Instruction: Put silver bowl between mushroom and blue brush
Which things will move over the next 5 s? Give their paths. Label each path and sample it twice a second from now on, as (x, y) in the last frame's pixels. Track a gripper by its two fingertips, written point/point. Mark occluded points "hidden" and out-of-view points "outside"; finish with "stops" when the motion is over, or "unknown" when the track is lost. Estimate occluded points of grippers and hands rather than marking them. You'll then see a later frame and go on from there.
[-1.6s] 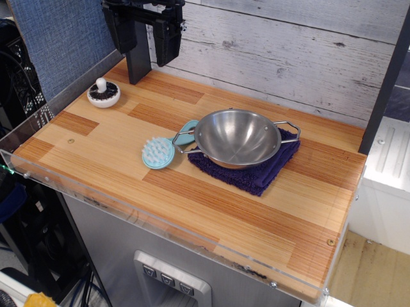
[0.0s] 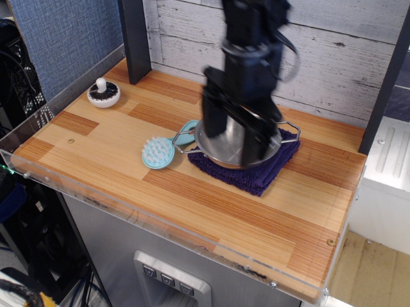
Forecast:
silver bowl with handles: (238, 139) (236, 136) (228, 130) (205, 113) (177, 87) (115, 75) (108, 97) (119, 113) (115, 113) (120, 116) (120, 116)
folded purple towel: (243, 152) (243, 152) (239, 150) (234, 148) stops
black robot gripper: (214, 135)/(252, 163) (225, 146)/(259, 175) (224, 153)/(248, 176) (215, 127)/(228, 140) (197, 81)/(205, 86) (131, 67)/(141, 72) (123, 91)/(134, 97) (136, 111)/(147, 117) (135, 117)/(146, 123) (133, 104)/(156, 111) (110, 53)/(152, 60)

